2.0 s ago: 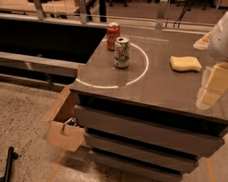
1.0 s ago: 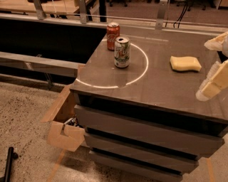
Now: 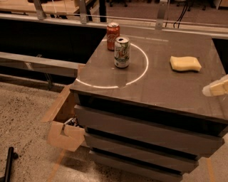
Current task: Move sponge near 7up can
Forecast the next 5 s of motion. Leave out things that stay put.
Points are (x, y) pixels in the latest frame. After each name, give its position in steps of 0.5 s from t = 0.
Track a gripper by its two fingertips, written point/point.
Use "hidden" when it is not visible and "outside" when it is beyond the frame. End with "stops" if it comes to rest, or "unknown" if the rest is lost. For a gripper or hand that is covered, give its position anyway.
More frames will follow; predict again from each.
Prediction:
white robot gripper with yellow fingers: (205, 91)/(227, 57) (204, 89)/(227, 58) (201, 86)/(227, 59) (198, 79)/(227, 56) (196, 71)/(226, 52) (196, 65)/(222, 47) (195, 63)/(216, 44) (191, 68)/(207, 47) (188, 71)/(200, 49) (186, 73)/(195, 52) (184, 72)/(191, 55)

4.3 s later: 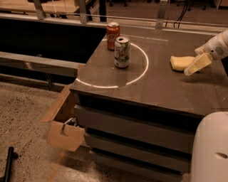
yellow sponge: (186, 64) (185, 64) (185, 64) (187, 60) (194, 46) (201, 33) (212, 15) (223, 1) (208, 27) (187, 60) (169, 79)
white robot gripper with yellow fingers: (186, 73)/(196, 51) (185, 72)/(193, 54) (183, 71)/(189, 56) (184, 66)/(189, 54) (190, 53)/(195, 42) (196, 40)/(202, 29) (208, 21)/(214, 12) (219, 6)/(225, 0) (203, 34)/(210, 25) (179, 68)/(187, 56) (163, 86)/(170, 74)

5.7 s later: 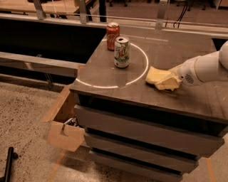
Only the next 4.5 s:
yellow sponge: (162, 78) (155, 74) (150, 68) (147, 66) (144, 66) (143, 66) (142, 65) (141, 71) stops
white robot gripper with yellow fingers: (157, 86)/(164, 74) (150, 81)/(156, 69) (144, 75)/(151, 63) (142, 73)/(149, 62) (140, 73)/(146, 61) (138, 73)/(145, 61) (137, 73)/(143, 61) (136, 75)/(155, 56) (146, 68)/(167, 52) (152, 63)/(175, 49)

